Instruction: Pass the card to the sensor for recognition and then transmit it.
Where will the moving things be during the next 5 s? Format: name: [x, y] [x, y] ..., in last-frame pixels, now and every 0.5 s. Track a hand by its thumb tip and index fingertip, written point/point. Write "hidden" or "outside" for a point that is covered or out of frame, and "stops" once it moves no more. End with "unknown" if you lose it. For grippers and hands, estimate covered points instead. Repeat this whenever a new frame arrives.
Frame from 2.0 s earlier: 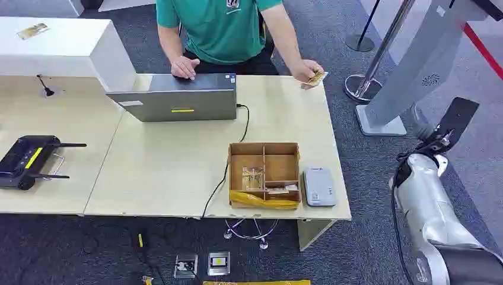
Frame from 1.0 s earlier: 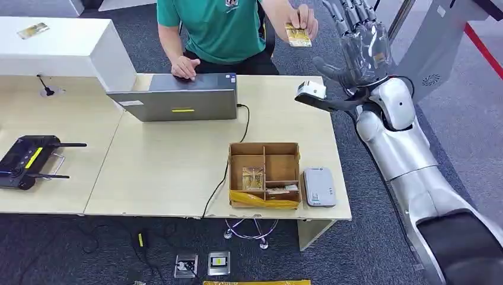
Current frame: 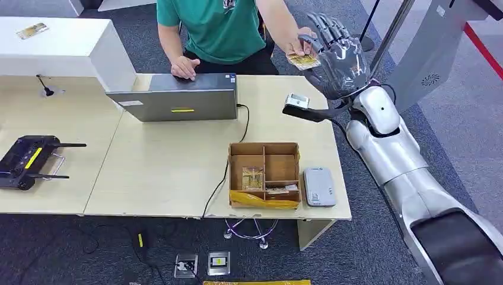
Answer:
yellow printed card: [303, 59] [306, 67] [317, 78] [335, 93] [341, 113] [333, 141] [335, 160] [338, 164] [346, 161] [356, 128] [340, 70]
right robot hand: [305, 72]/[299, 36] [308, 72]/[305, 50] [317, 77]/[318, 65] [331, 93]/[336, 81] [336, 113]/[340, 101] [328, 142]/[331, 131] [328, 162]/[331, 151] [331, 165]/[334, 155] [341, 161]/[345, 150] [351, 129]/[358, 116] [339, 73]/[345, 56]
human hand on the right: [300, 54]/[307, 52] [284, 67]/[292, 68] [268, 82]/[277, 86] [259, 94]/[269, 99] [260, 94]/[270, 99] [260, 94]/[270, 99] [259, 94]/[269, 99] [259, 94]/[269, 99] [259, 94]/[269, 99] [261, 91]/[271, 97] [271, 81]/[280, 93]

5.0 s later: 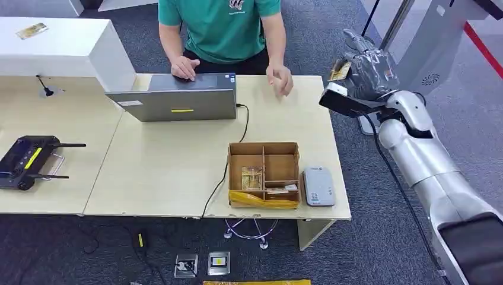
yellow printed card: [340, 70] [296, 71] [290, 78] [278, 81] [273, 94] [275, 96] [274, 94] stops
right robot hand: [339, 73]/[345, 56] [294, 76]/[296, 55] [288, 88]/[286, 65] [283, 91]/[288, 54] [287, 99]/[296, 53] [298, 115]/[306, 71] [307, 145]/[310, 99] [304, 158]/[305, 108] [300, 167]/[300, 113] [296, 168]/[291, 121] [293, 174]/[284, 130]
left robot hand: outside outside outside outside outside outside outside outside [110, 278]/[102, 261] [107, 244]/[104, 223] [107, 245]/[104, 224]
human hand on the left: [199, 61]/[194, 77] [200, 61]/[195, 77] [199, 61]/[194, 77] [199, 61]/[194, 77] [200, 62]/[194, 77] [199, 61]/[194, 77] [201, 64]/[194, 78] [209, 80]/[204, 89] stops
human hand on the right: [271, 81]/[280, 93] [285, 63]/[299, 57] [283, 77]/[292, 72] [272, 78]/[280, 80] [264, 89]/[277, 100] [265, 94]/[280, 102] [262, 94]/[273, 100] stops

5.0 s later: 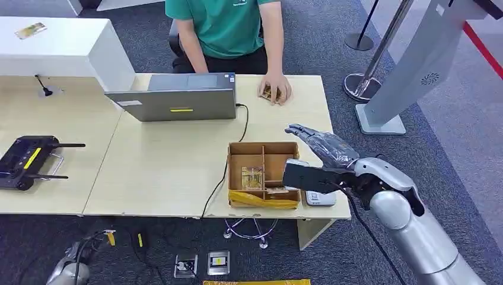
right robot hand: [293, 174]/[284, 130] [294, 173]/[286, 128] [292, 169]/[285, 124] [289, 164]/[282, 119] [287, 162]/[282, 119] [287, 163]/[282, 121] [287, 167]/[284, 123] [292, 179]/[291, 128] [306, 182]/[304, 132] [313, 185]/[312, 136] [312, 187]/[311, 138]
left robot hand: [107, 245]/[104, 224] [105, 244]/[101, 223] [106, 243]/[102, 222] [108, 241]/[104, 220] [112, 241]/[108, 220] [116, 241]/[112, 220] [120, 243]/[116, 221] [116, 250]/[114, 227] [94, 265]/[98, 238] outside outside
human hand on the left: [210, 80]/[204, 89] [207, 51]/[207, 62] outside outside outside outside [311, 4]/[305, 12] [331, 14]/[324, 22] [367, 23]/[357, 31] [371, 26]/[362, 34] [366, 24]/[359, 33]
human hand on the right: [259, 94]/[273, 103] [258, 95]/[274, 103] [263, 90]/[279, 100] [271, 81]/[286, 96] [305, 75]/[318, 90] [357, 70]/[366, 84] [404, 67]/[410, 79] [437, 75]/[443, 87] [466, 112]/[469, 124] [464, 110]/[466, 123] [456, 102]/[459, 116]

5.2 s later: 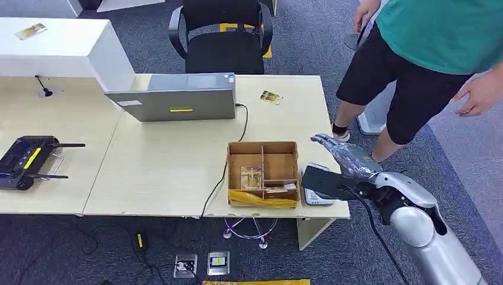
yellow printed card: [271, 98] [273, 98] [274, 94] [277, 91] [285, 91] [288, 91] [287, 91] [286, 90] [285, 89] [282, 89] [278, 89]
right robot hand: [311, 187]/[310, 139] [292, 175]/[286, 126] [269, 177]/[260, 133] [264, 172]/[255, 131] [265, 168]/[256, 130] [264, 166]/[254, 131] [265, 157]/[256, 118] [266, 158]/[260, 119] [268, 161]/[262, 124] [277, 164]/[274, 128] [289, 167]/[289, 131]
left robot hand: outside [98, 242]/[92, 220] [98, 232]/[91, 214] [97, 228]/[91, 209] [102, 223]/[96, 204] [104, 221]/[98, 202] [105, 221]/[98, 202] [105, 221]/[98, 202] [105, 221]/[98, 202] outside outside
human hand on the left: [365, 24]/[358, 32] [330, 7]/[326, 14] outside [333, 2]/[329, 12] [374, 22]/[364, 31] outside outside outside outside outside outside
human hand on the right: [454, 99]/[457, 113] [408, 60]/[412, 69] [383, 23]/[387, 36] [426, 35]/[432, 48] outside [451, 89]/[460, 113] outside outside outside outside outside

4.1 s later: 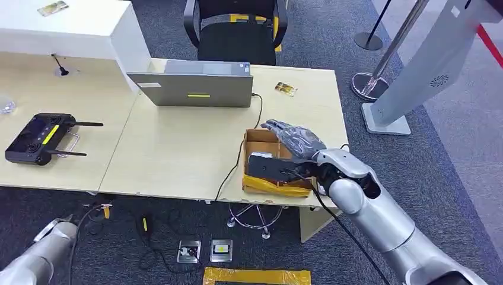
yellow printed card: [285, 89] [281, 89] [277, 89] [273, 89] stops
right robot hand: [268, 162]/[262, 124] [280, 165]/[277, 128] [291, 167]/[292, 132] [303, 170]/[307, 136] [305, 173]/[308, 139] [292, 174]/[292, 137] [276, 176]/[270, 134] [260, 177]/[249, 131] [258, 177]/[248, 130] [259, 181]/[251, 137] [257, 184]/[249, 142]
left robot hand: [105, 221]/[98, 202] outside outside outside outside outside outside outside outside outside [106, 249]/[104, 225]

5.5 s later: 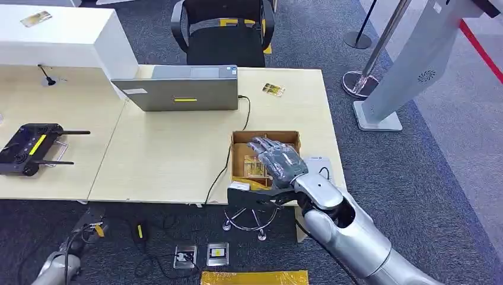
right robot hand: [256, 186]/[248, 144] [263, 178]/[261, 139] [267, 173]/[269, 136] [266, 173]/[267, 135] [266, 175]/[268, 139] [266, 177]/[268, 142] [258, 173]/[255, 135] [256, 171]/[253, 133] [265, 178]/[265, 143] [273, 181]/[274, 146] [279, 178]/[281, 140]

